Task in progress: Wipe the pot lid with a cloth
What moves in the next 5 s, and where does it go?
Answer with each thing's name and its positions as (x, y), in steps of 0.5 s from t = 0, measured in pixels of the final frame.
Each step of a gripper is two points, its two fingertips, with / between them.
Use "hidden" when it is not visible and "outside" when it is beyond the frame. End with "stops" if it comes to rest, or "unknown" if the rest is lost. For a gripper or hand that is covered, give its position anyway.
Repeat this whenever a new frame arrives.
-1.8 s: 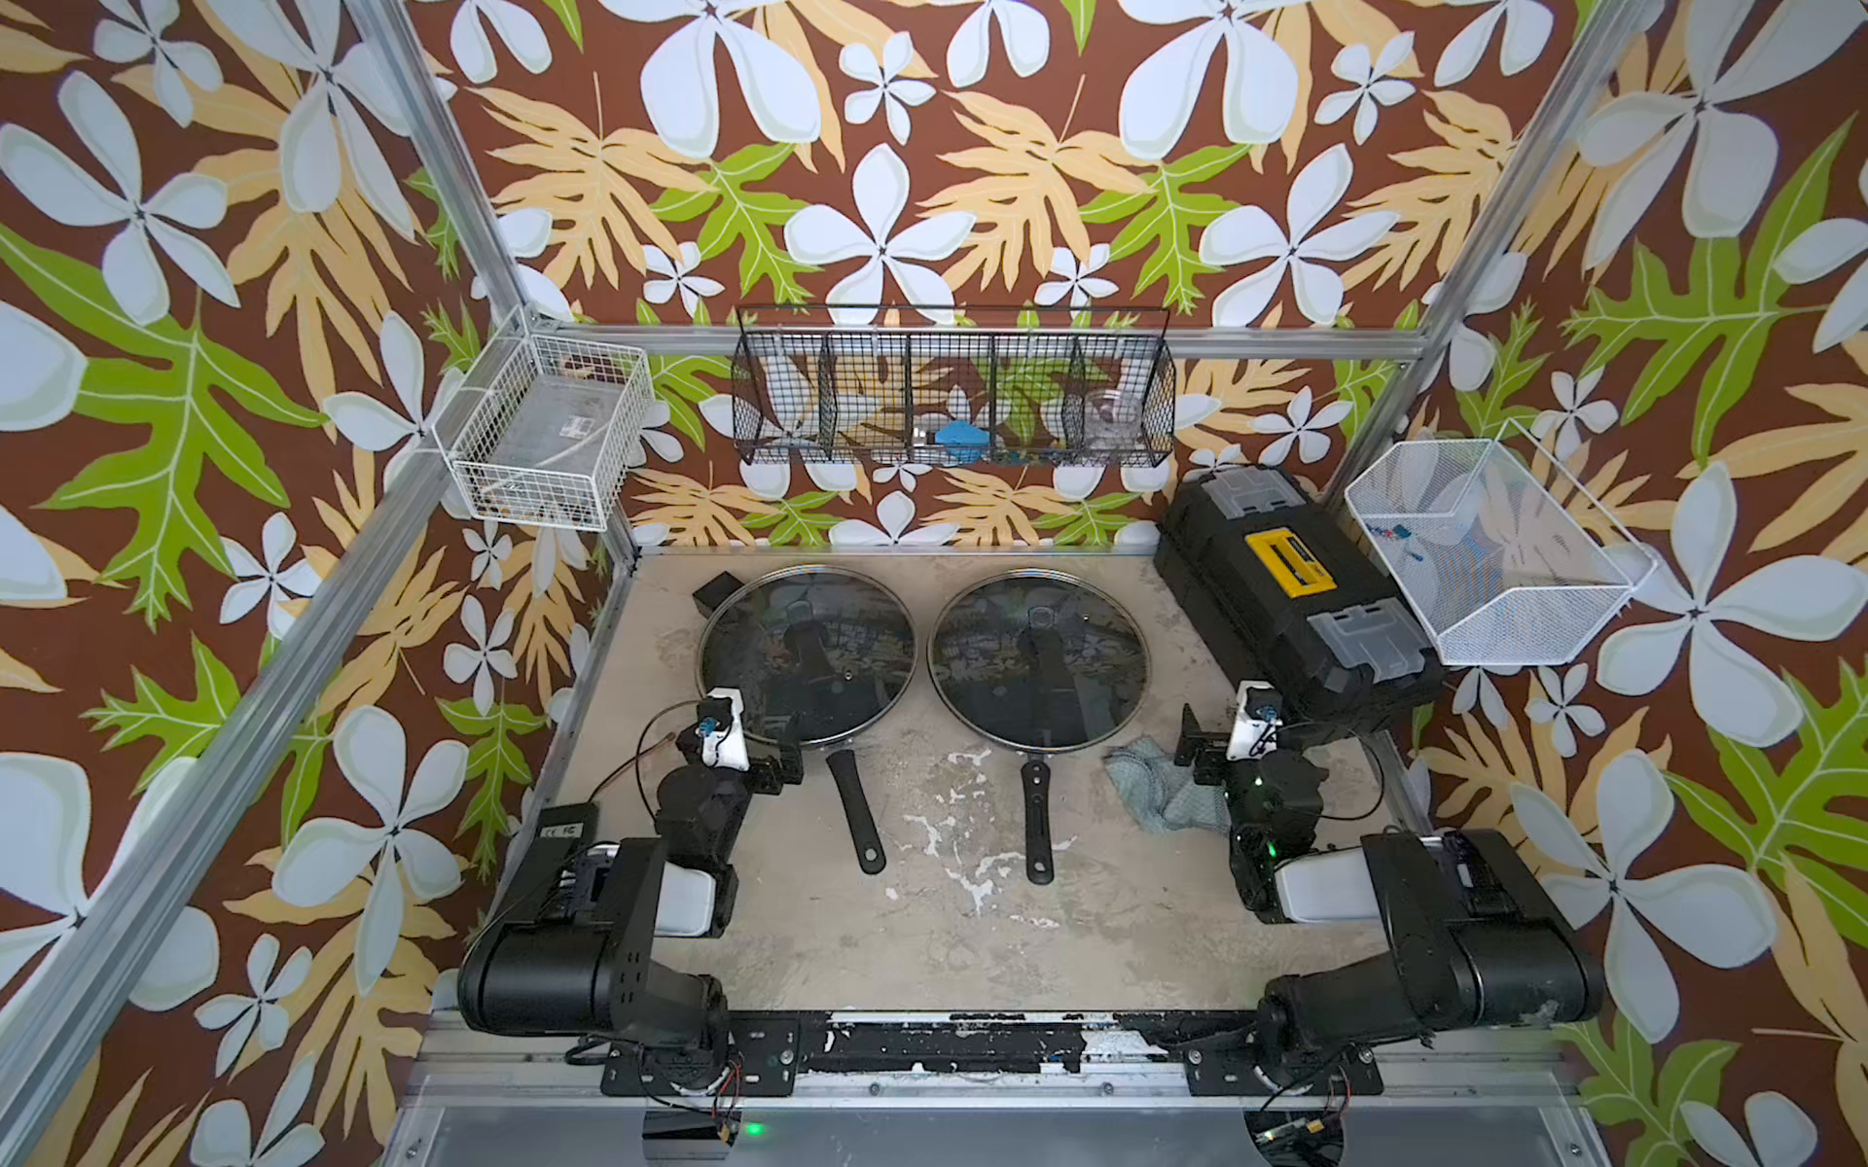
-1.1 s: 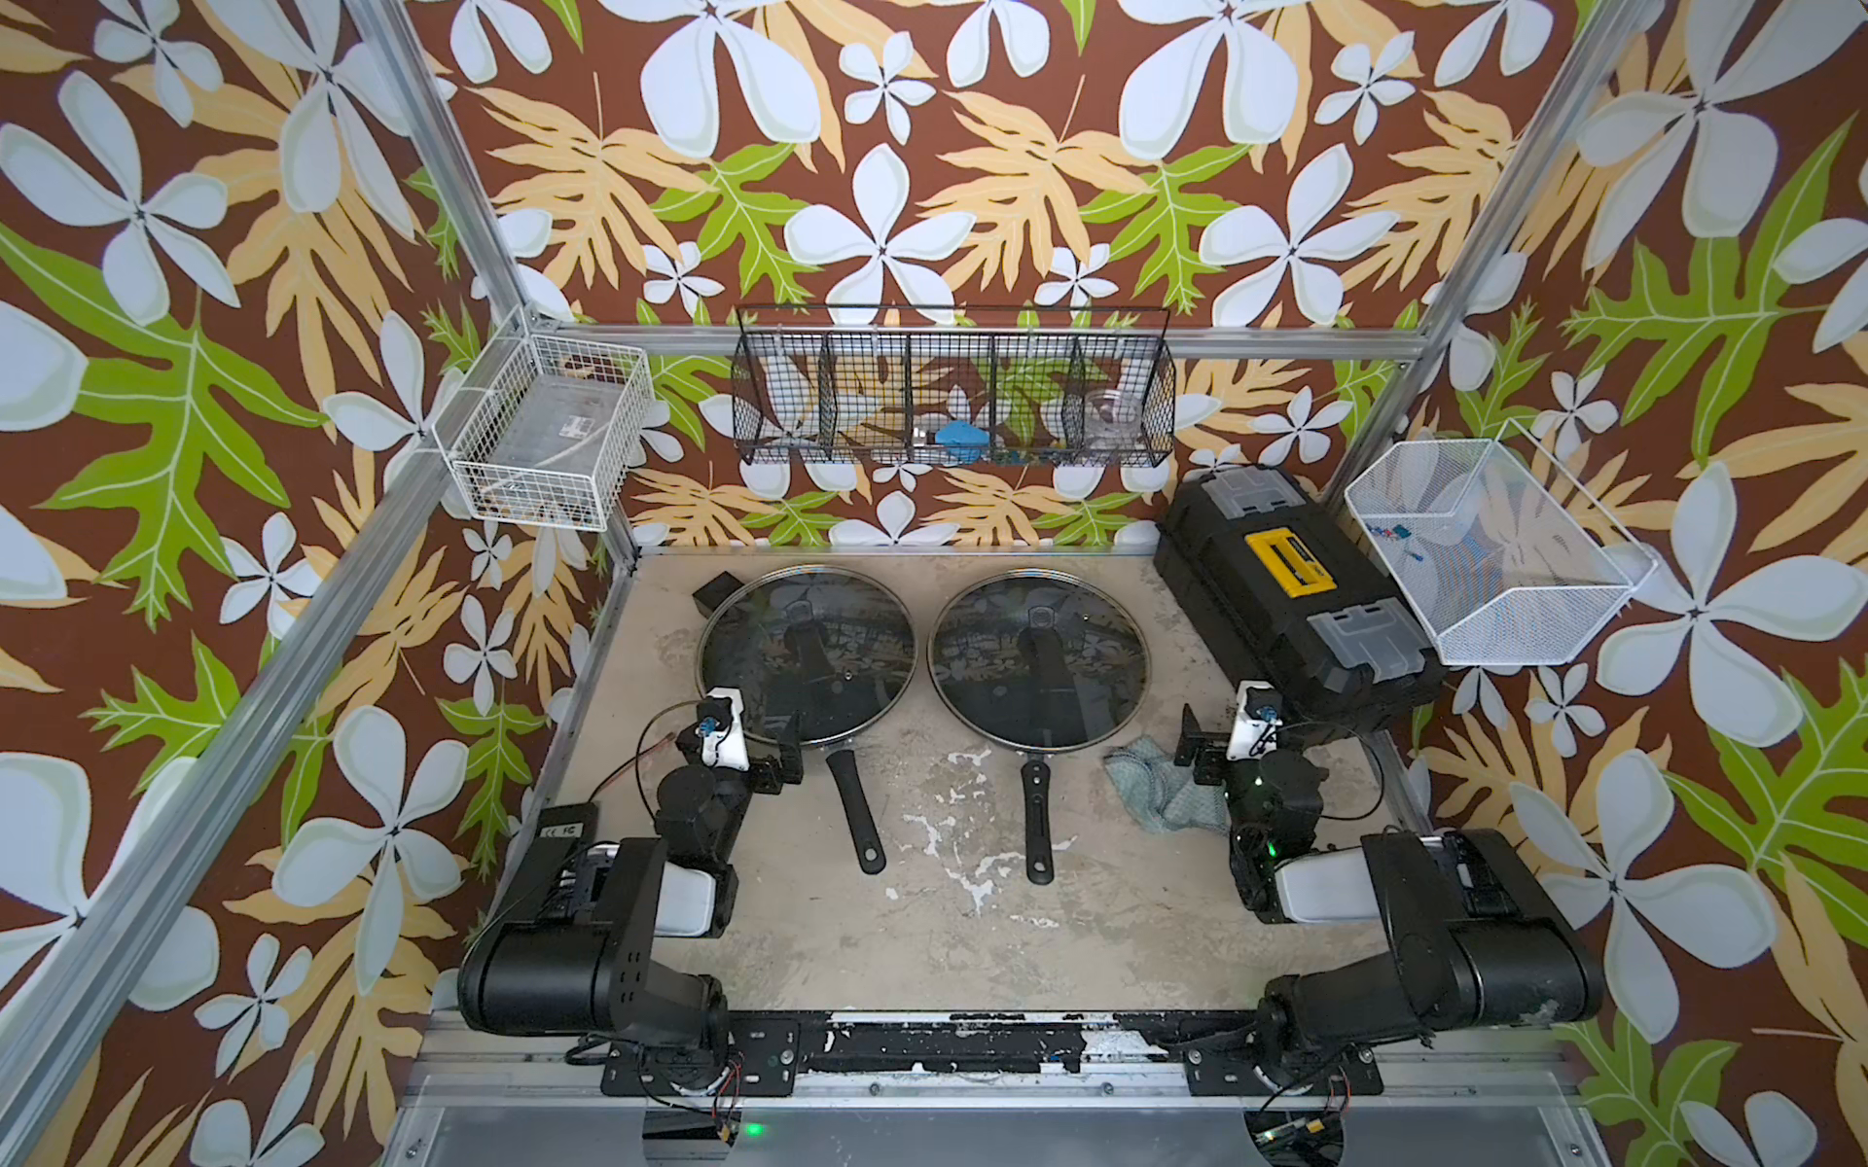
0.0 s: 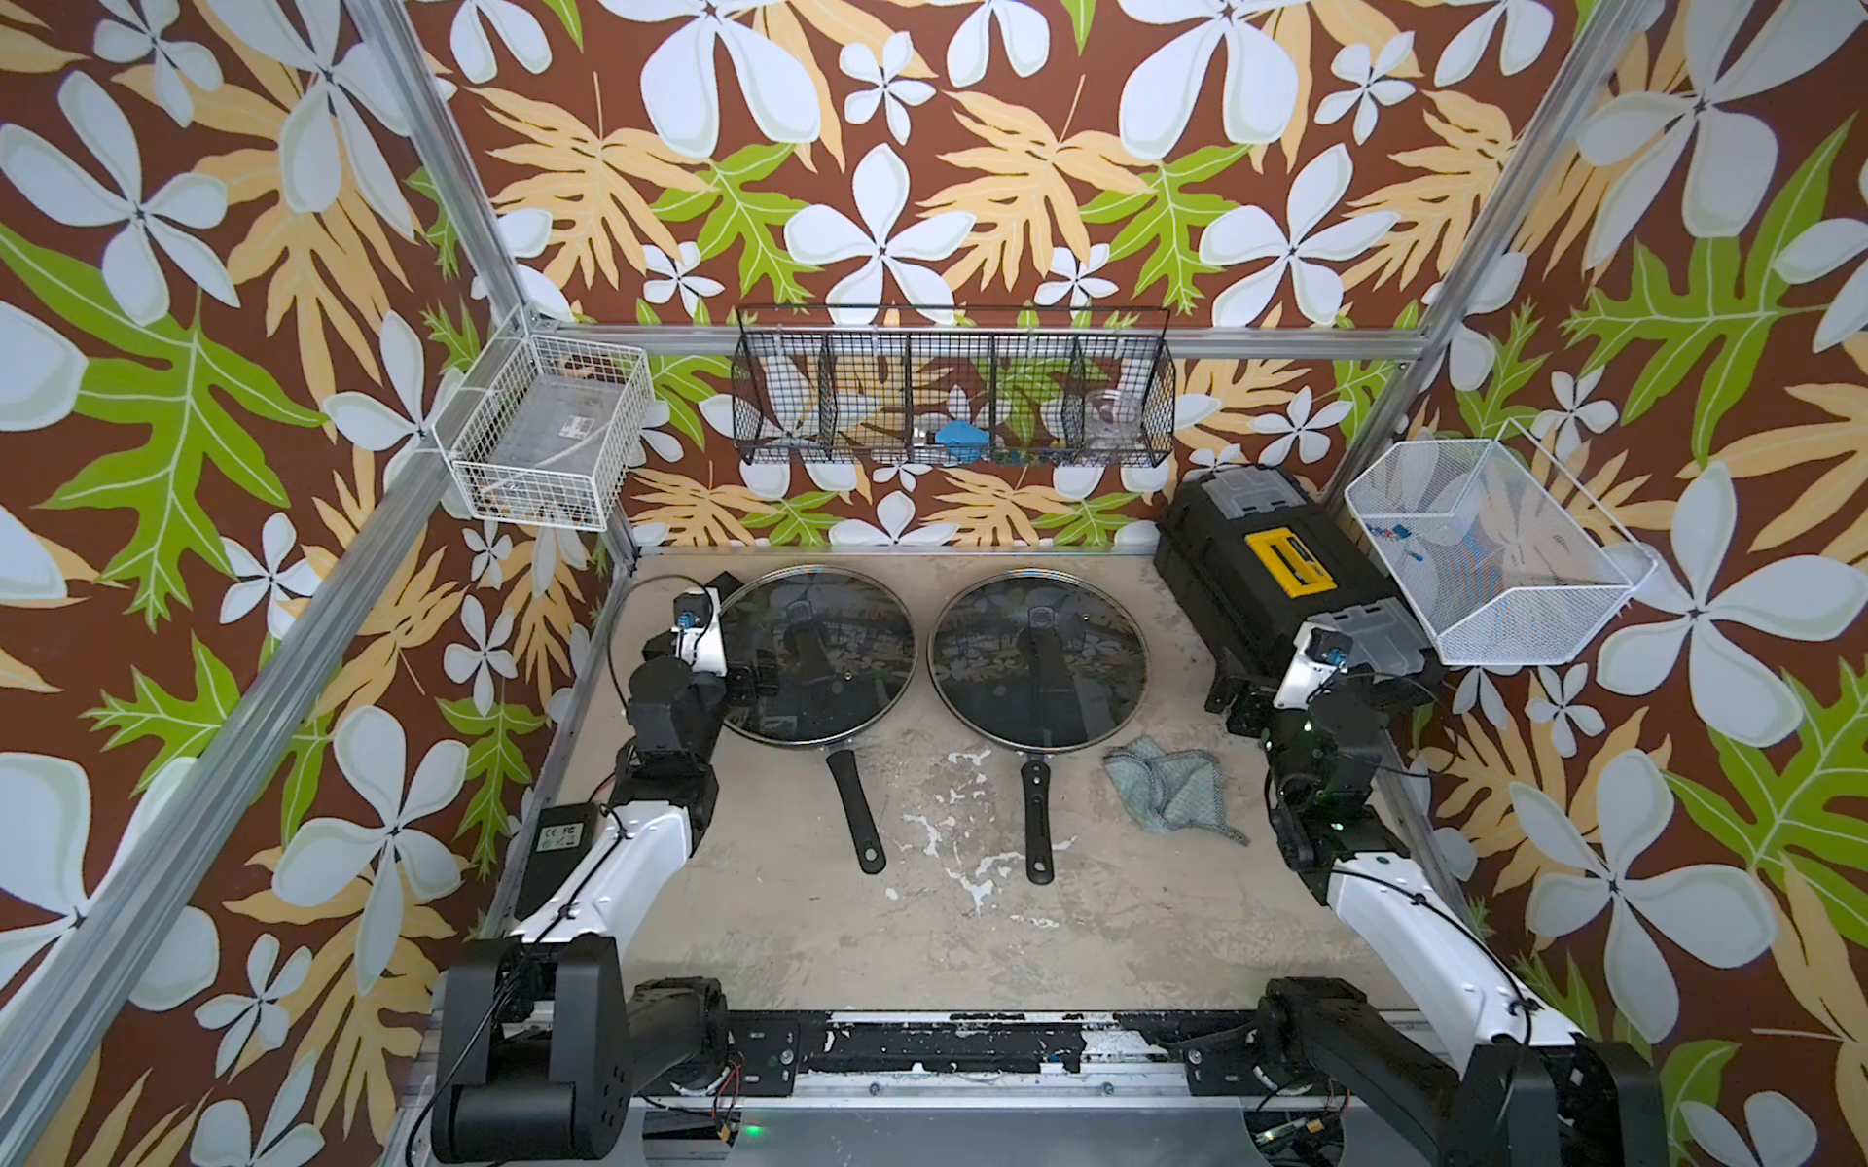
grey-green cloth: (1170, 788) (1170, 788) (1167, 785) (1165, 782) (1162, 773) (1159, 767) (1161, 765) (1162, 739) (1148, 680) (1132, 654) (1121, 650)
robot's left gripper: (688, 624)/(766, 628) (729, 582)/(804, 587) (745, 597)/(818, 602) (793, 628)/(852, 668) (818, 650)/(865, 701) (818, 661)/(865, 712) (810, 660)/(862, 705) (769, 639)/(833, 655) (758, 608)/(824, 601) (784, 655)/(843, 651) (780, 657)/(824, 662)
robot's right gripper: (1224, 652)/(1301, 667) (1202, 696)/(1276, 711) (1137, 792)/(1207, 802) (1129, 792)/(1191, 801) (1123, 774)/(1190, 785) (1139, 775)/(1174, 782) (1137, 774)/(1172, 783) (1166, 771)/(1171, 773) (1169, 696)/(1173, 697) (1141, 672)/(1145, 672) (1135, 670)/(1139, 670)

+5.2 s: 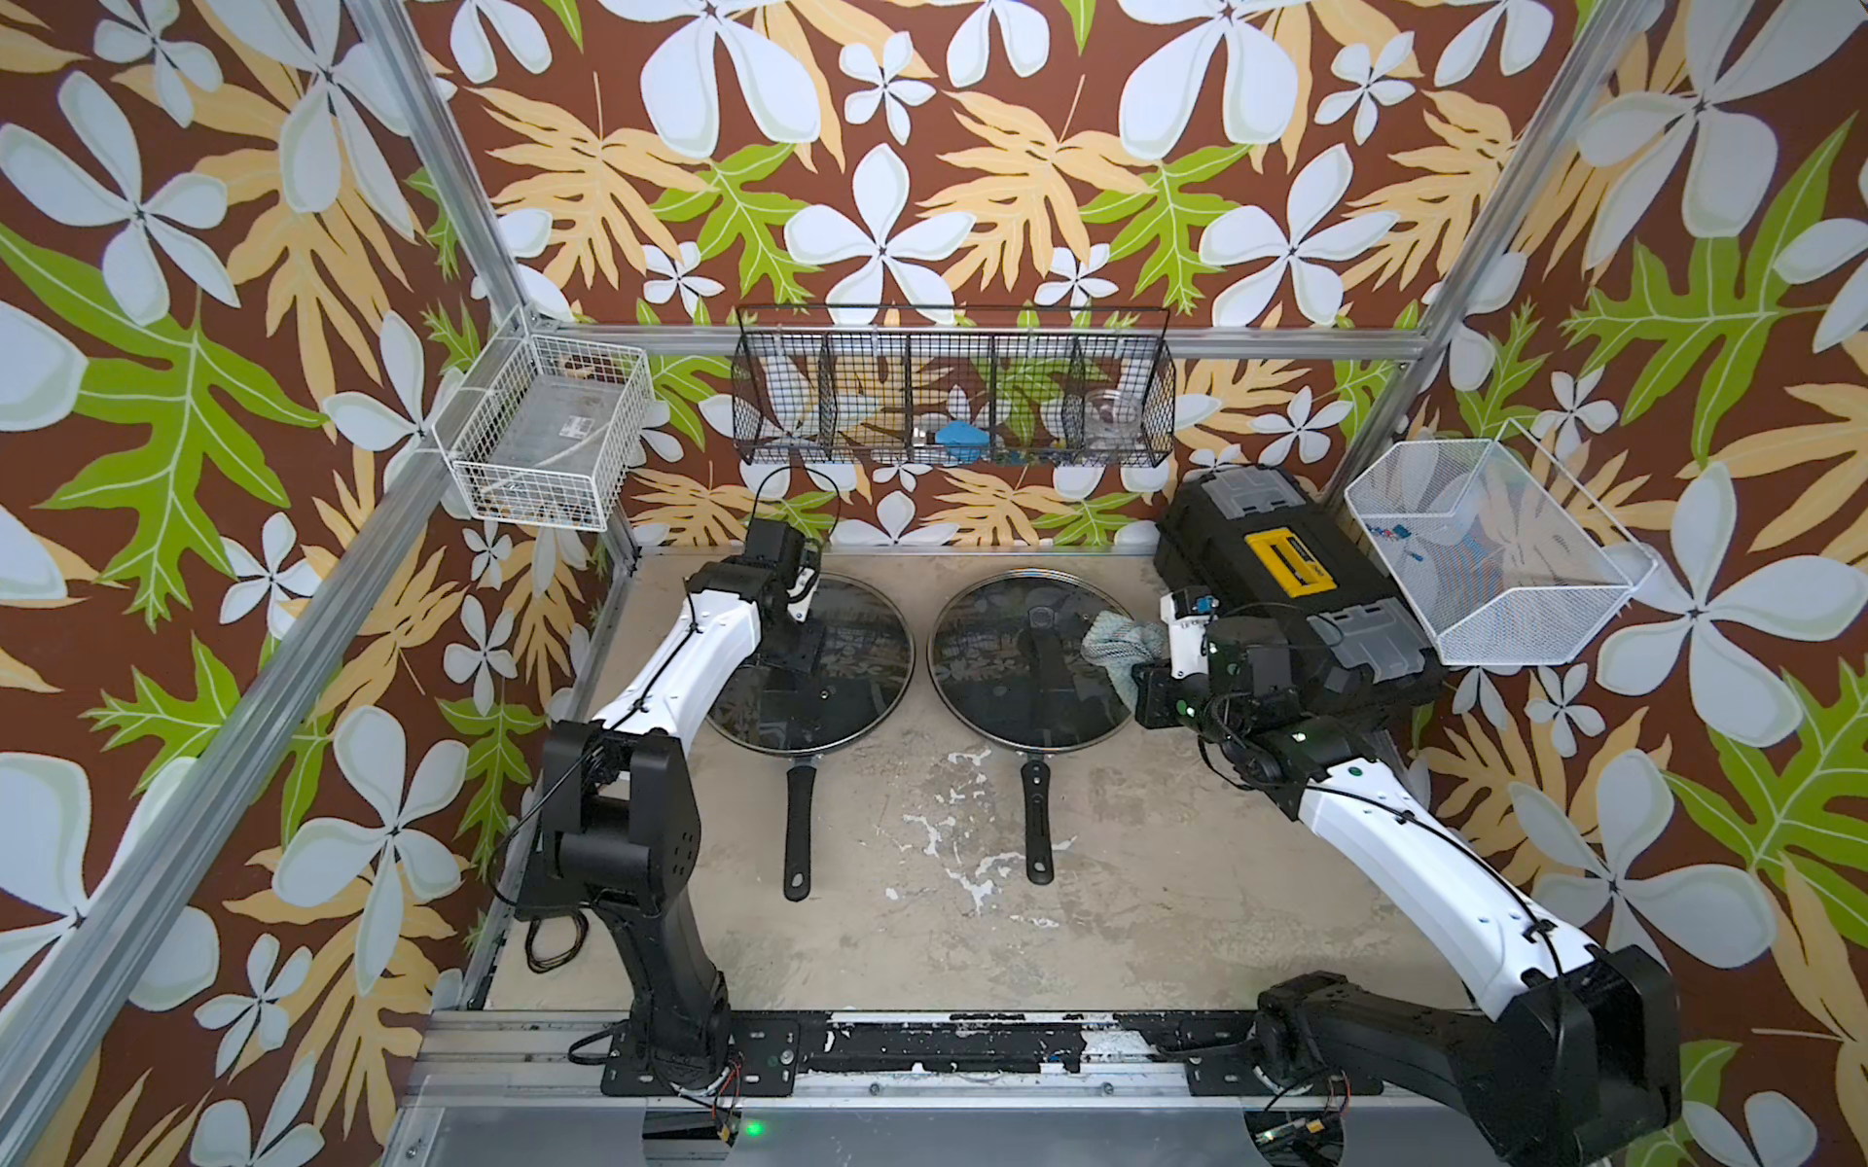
glass pot lid: (806, 662) (801, 667) (800, 668) (800, 666) (800, 645) (811, 622) (869, 612) (902, 607) (896, 572) (925, 586) (929, 586)
grey-green cloth: (1118, 648) (1113, 643) (1108, 642) (1106, 642) (1106, 642) (1101, 637) (1077, 615) (1036, 595) (966, 595) (954, 560) (959, 515)
robot's left gripper: (771, 651)/(811, 662) (750, 643)/(802, 664) (750, 638)/(809, 652) (769, 659)/(802, 671) (775, 661)/(795, 668) (768, 628)/(790, 632) (838, 647)/(852, 644) (869, 639)/(875, 632) (876, 611)/(877, 602) (902, 623)/(903, 615) (907, 626)/(908, 618)
robot's right gripper: (1133, 671)/(1137, 671) (1129, 665)/(1133, 665) (1124, 662)/(1128, 661) (1122, 663)/(1127, 663) (1123, 665)/(1127, 665) (1120, 663)/(1124, 663) (1086, 628)/(1090, 628) (1044, 611)/(1046, 610) (976, 608)/(977, 605) (934, 560)/(934, 557) (949, 519)/(952, 518)

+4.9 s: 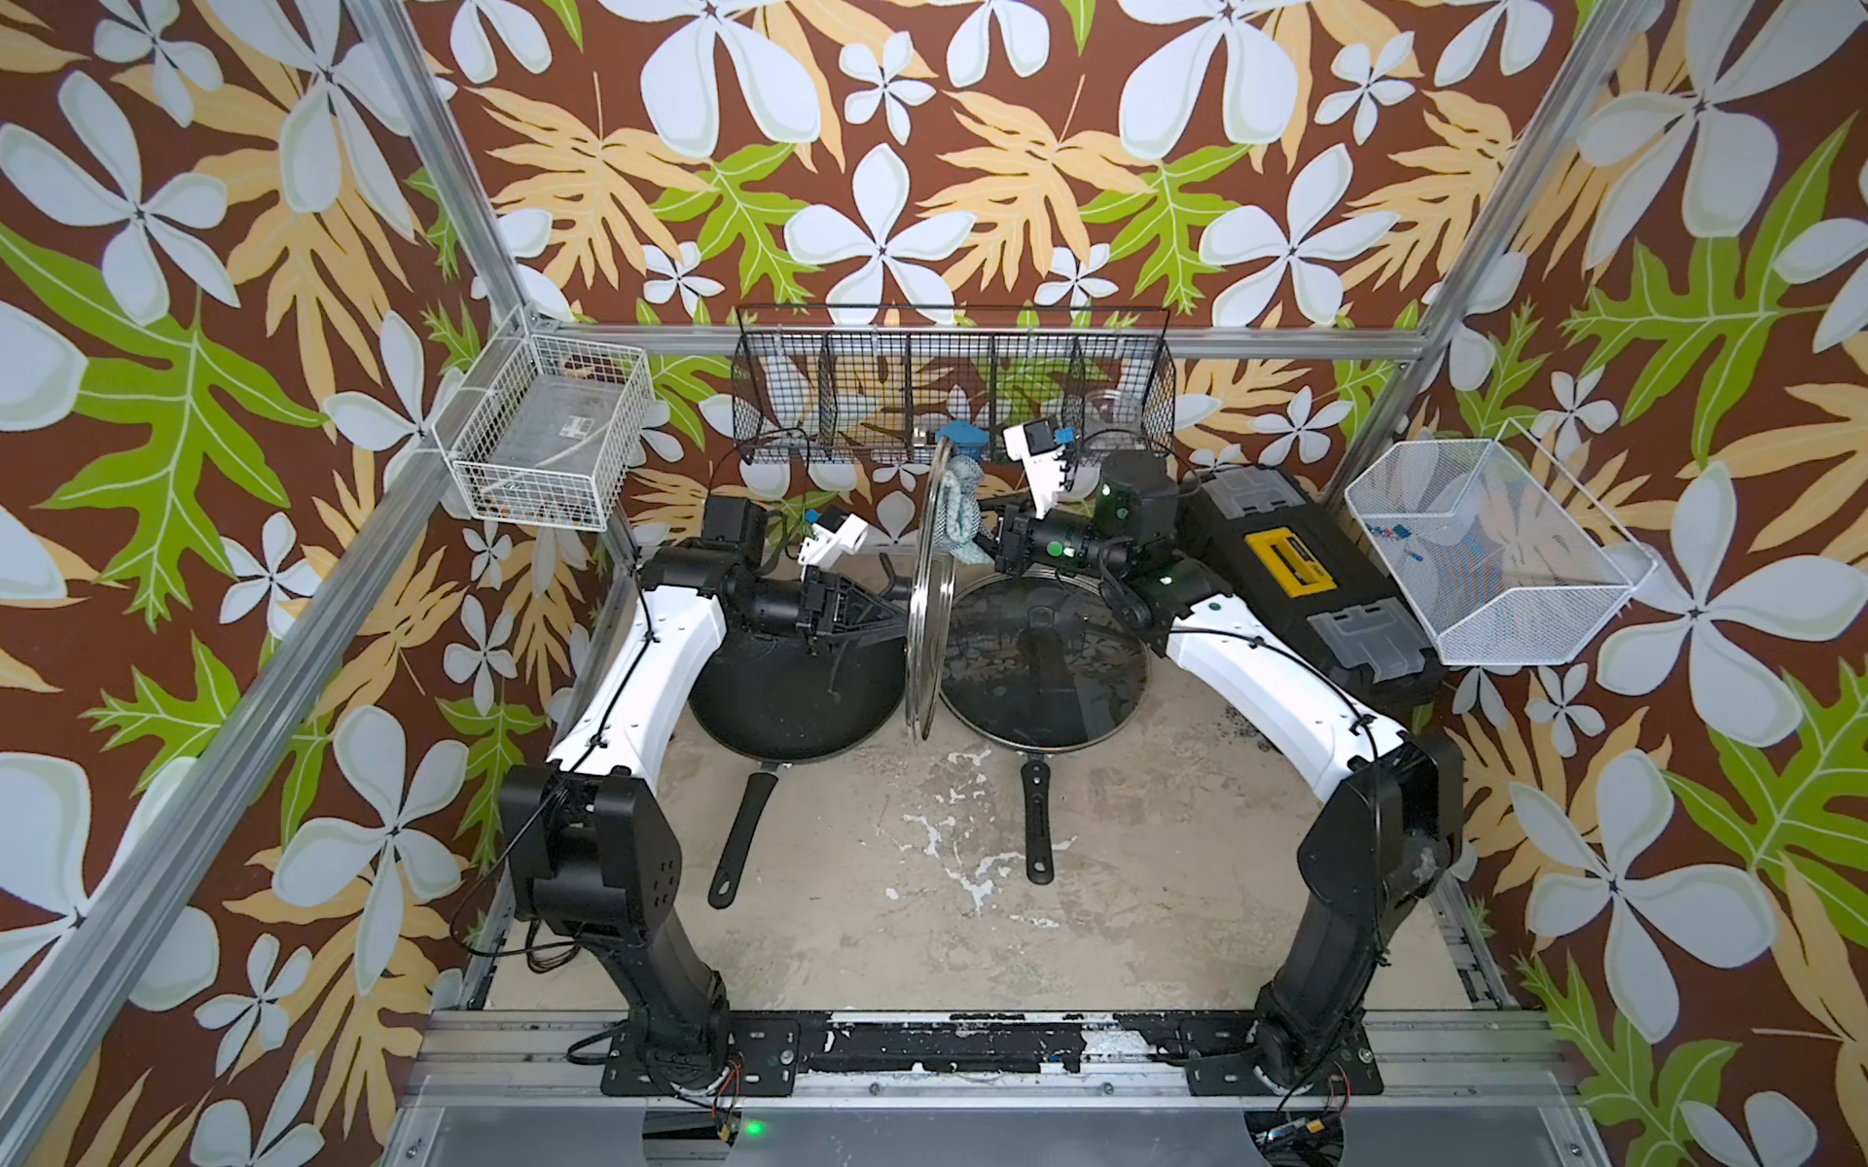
glass pot lid: (928, 586) (931, 586) (928, 578) (928, 578) (916, 572) (916, 574) (913, 562) stops
grey-green cloth: (960, 508) (954, 543) (937, 484) (952, 522) (934, 557) (942, 507) (937, 540) (928, 601) (928, 642) (925, 557) (919, 496)
robot's left gripper: (907, 626)/(907, 618) (909, 624)/(910, 615) (909, 623)/(909, 614) (908, 619)/(909, 610) (897, 612)/(898, 602) (895, 621)/(896, 612) (895, 599)/(895, 591) stops
robot's right gripper: (947, 514)/(949, 513) (934, 542)/(936, 539) (917, 485)/(919, 483) (944, 524)/(946, 523) (923, 561)/(925, 558) (941, 475)/(943, 474) (945, 553)/(948, 552) (921, 604)/(923, 601) (921, 646)/(923, 644) (925, 565)/(928, 564) (911, 506)/(913, 504)

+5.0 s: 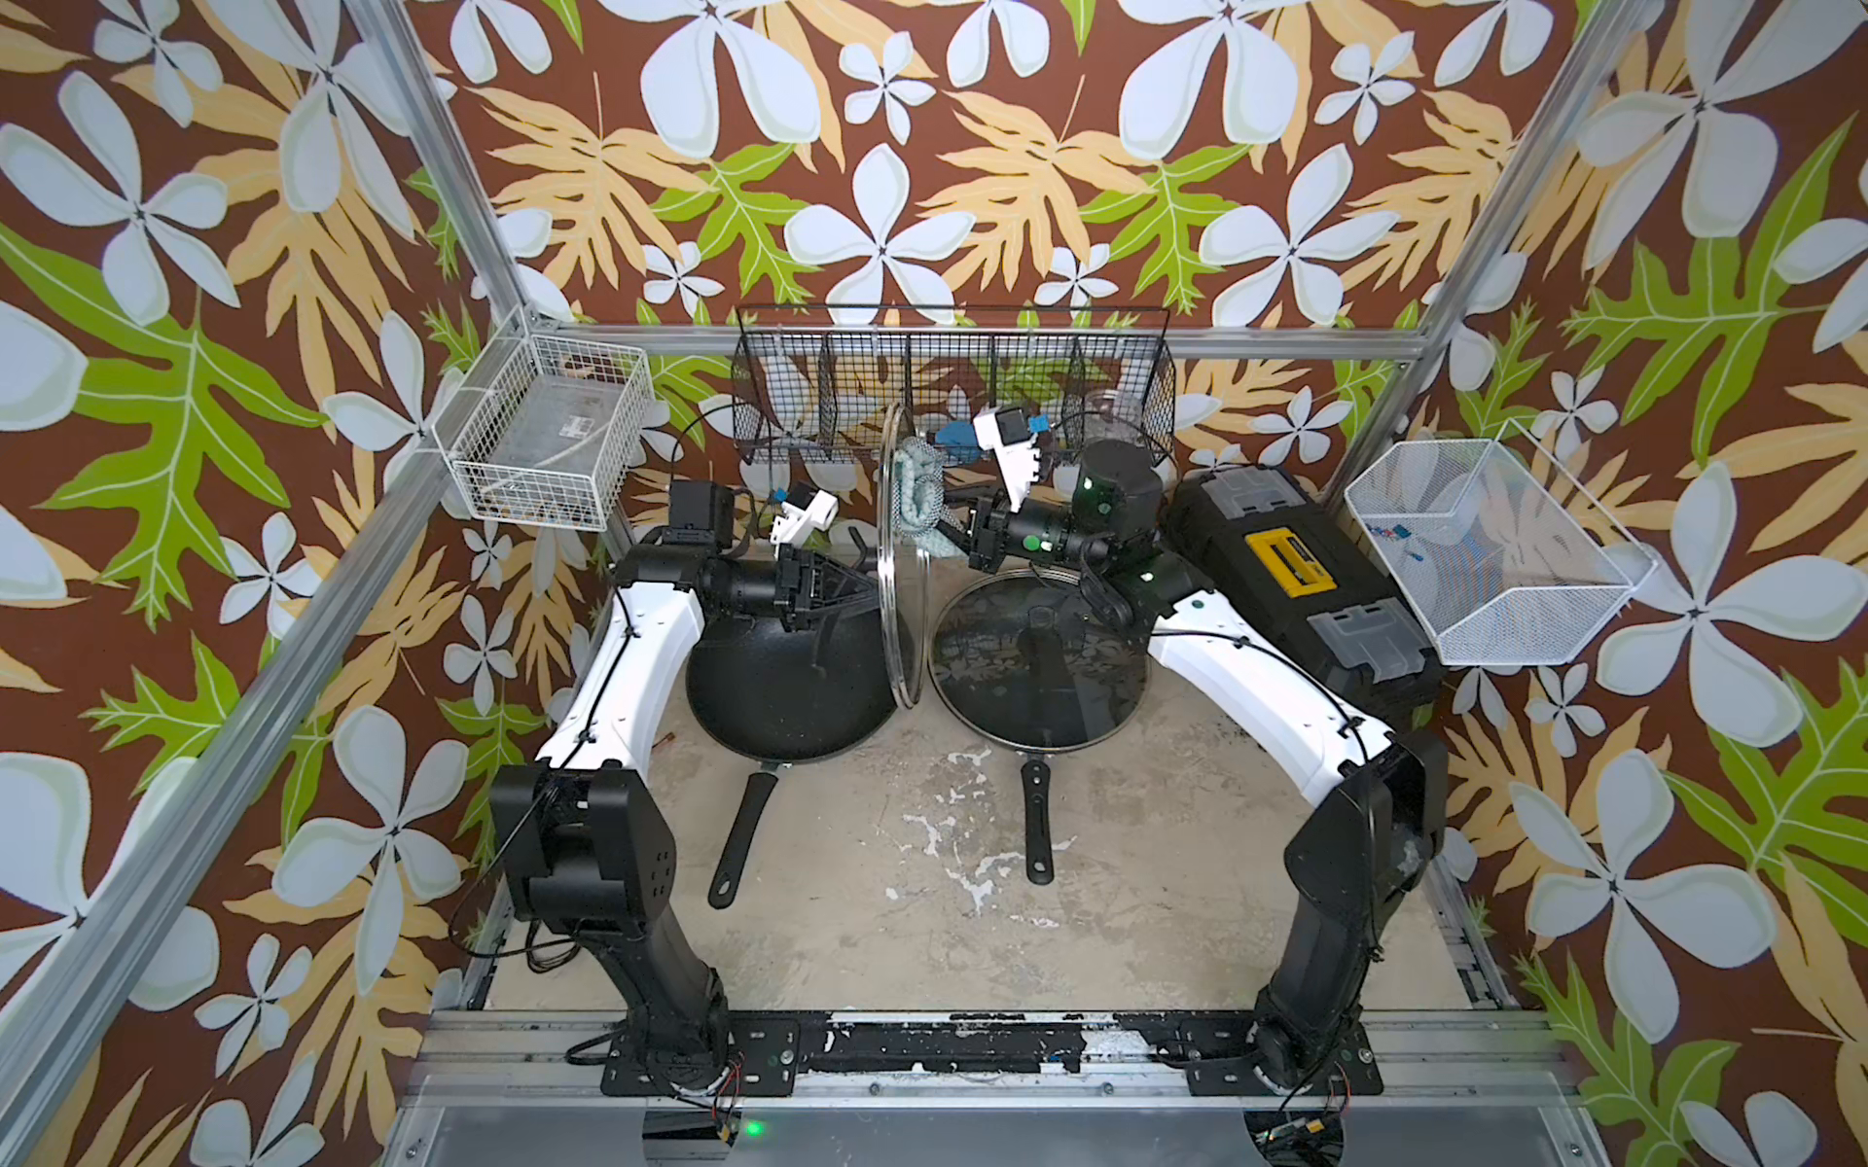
grey-green cloth: (919, 496) (925, 630) (920, 555) (912, 520) (918, 603) (919, 550) (922, 550) (922, 584) (920, 561) stops
robot's right gripper: (911, 506)/(913, 504) (920, 639)/(922, 637) (919, 566)/(921, 565) (896, 506)/(898, 504) (913, 635)/(915, 633) (910, 552)/(912, 551) (910, 543)/(912, 541) (905, 619)/(907, 617) (914, 583)/(916, 582) (895, 505)/(897, 504) (905, 594)/(907, 592)

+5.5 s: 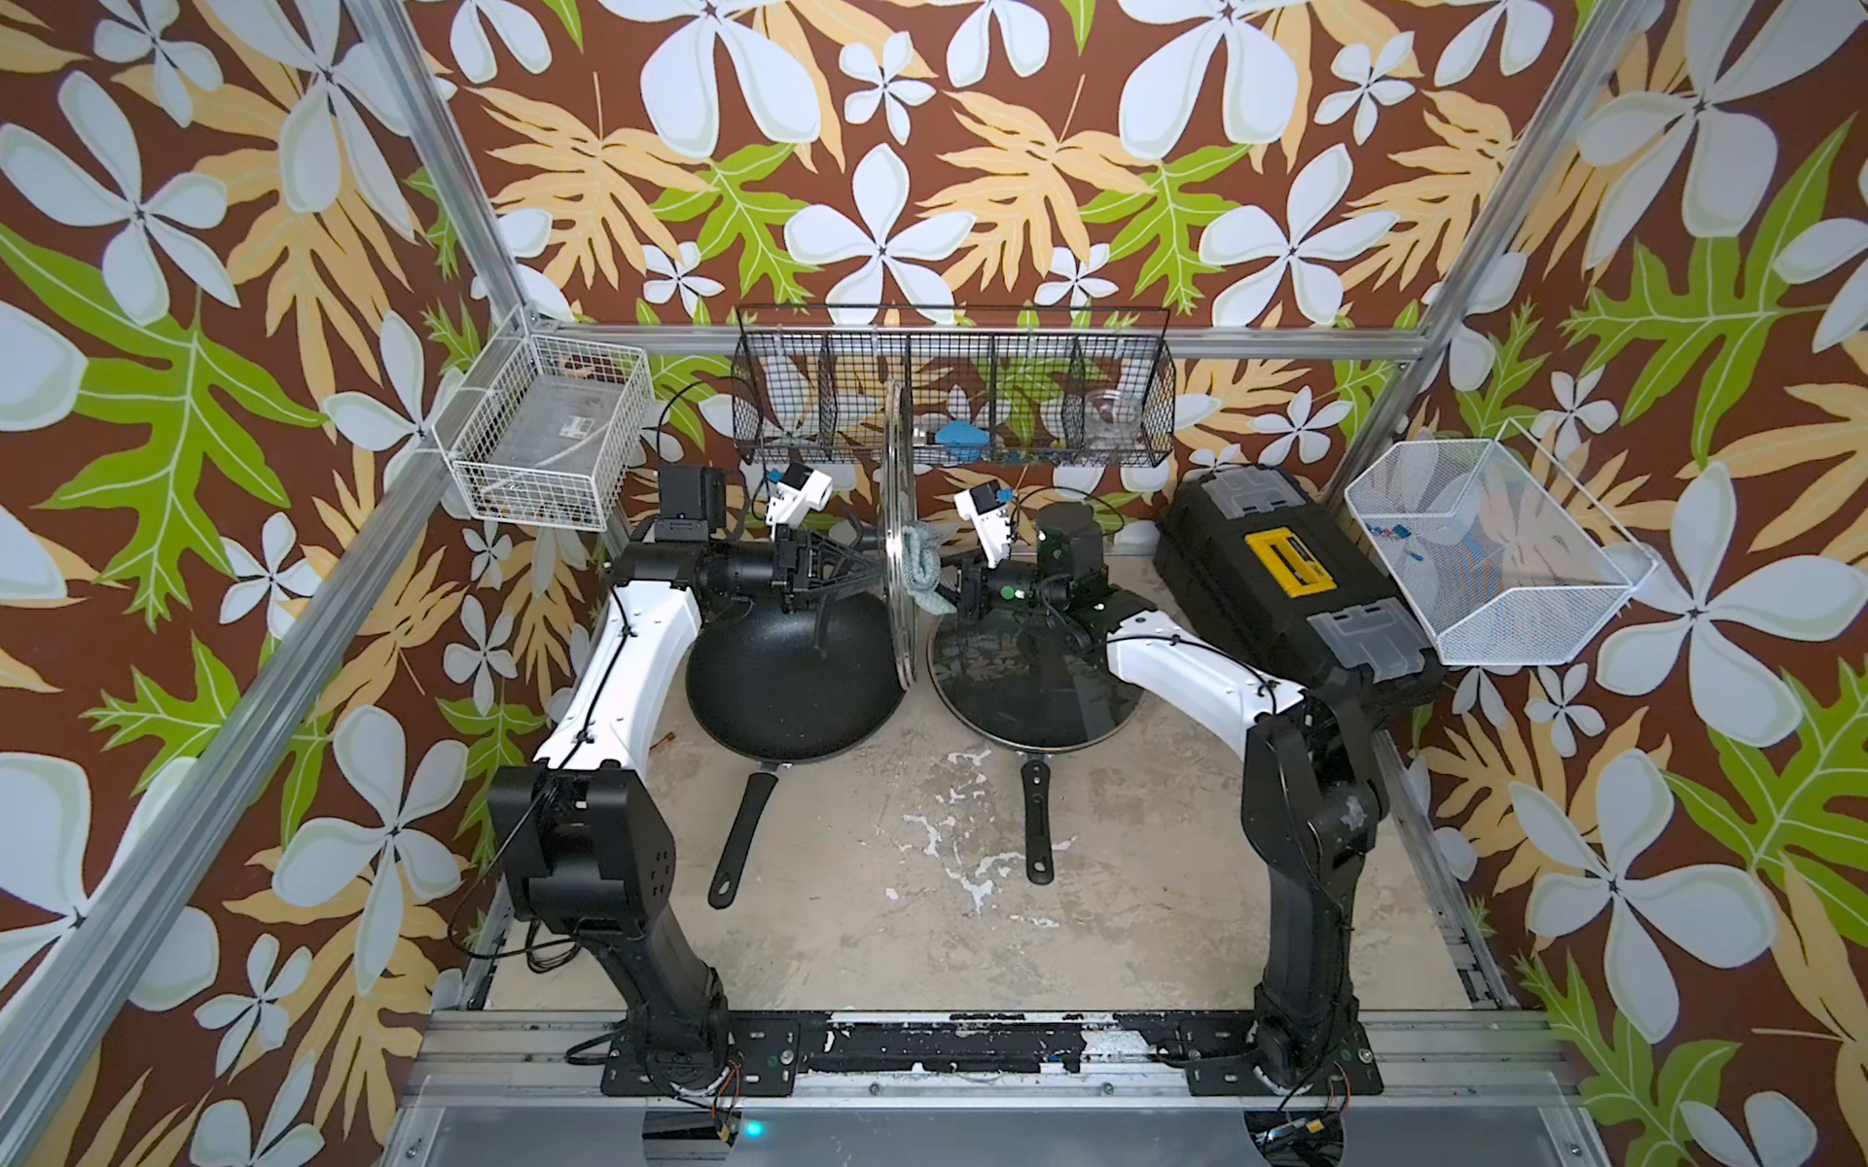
glass pot lid: (899, 531) (899, 534) (897, 535) (894, 513) (858, 560) (817, 589) (829, 613) (838, 653) (842, 635) (861, 576) (856, 600)
grey-green cloth: (925, 566) (927, 595) (928, 621) (973, 545) (984, 496) (902, 557) (870, 563) (858, 557) (896, 604) (858, 678) (900, 610)
robot's left gripper: (881, 576)/(881, 567) (880, 589)/(882, 581) (879, 572)/(882, 563) (872, 552)/(877, 544) (821, 592)/(838, 591) (776, 601)/(798, 610) (787, 620)/(807, 636) (797, 656)/(812, 677) (803, 639)/(820, 658) (820, 587)/(842, 599) (819, 611)/(839, 626)
robot's right gripper: (913, 573)/(915, 572) (898, 500)/(900, 498) (903, 626)/(904, 624) (975, 546)/(978, 544) (989, 509)/(992, 506) (931, 565)/(935, 561) (912, 575)/(916, 571) (885, 559)/(889, 555) (932, 603)/(935, 599) (885, 681)/(888, 677) (940, 611)/(943, 607)

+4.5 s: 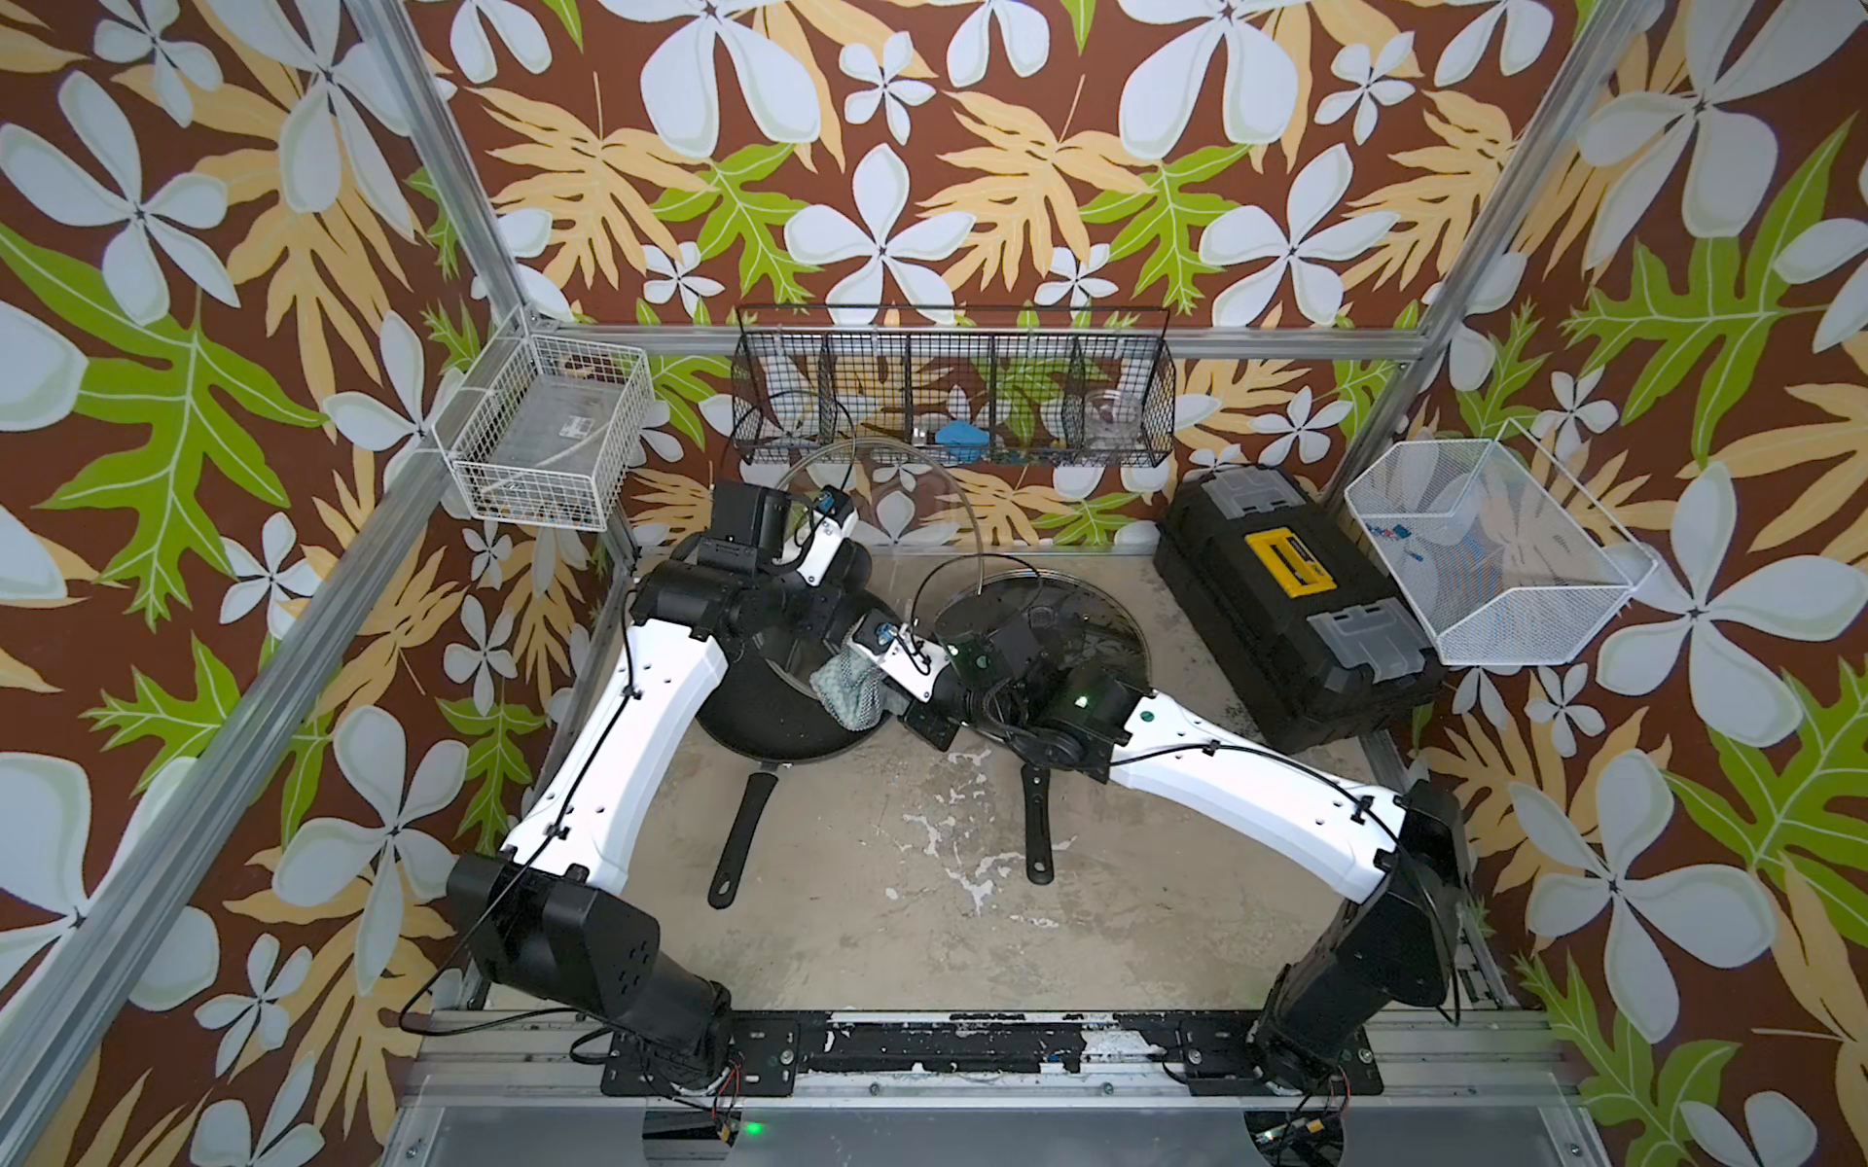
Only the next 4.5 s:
glass pot lid: (861, 575) (857, 599) (871, 639) (889, 655) (884, 643) (878, 631) (873, 637) (880, 644) (887, 657) (884, 665)
grey-green cloth: (855, 683) (897, 615) (871, 553) (842, 587) (893, 636) (919, 659) (929, 601) (839, 560) (867, 542) (848, 559)
robot's left gripper: (819, 588)/(841, 600) (820, 610)/(840, 624) (830, 630)/(840, 655) (847, 640)/(849, 667) (841, 646)/(849, 672) (838, 620)/(851, 642) (832, 630)/(843, 655) (839, 636)/(846, 662) stops
robot's right gripper: (888, 680)/(891, 675) (936, 617)/(940, 613) (910, 557)/(913, 552) (857, 582)/(860, 577) (951, 602)/(954, 597) (914, 704)/(916, 699) (964, 598)/(967, 594) (860, 571)/(862, 566) (891, 548)/(894, 543) (873, 565)/(876, 560)

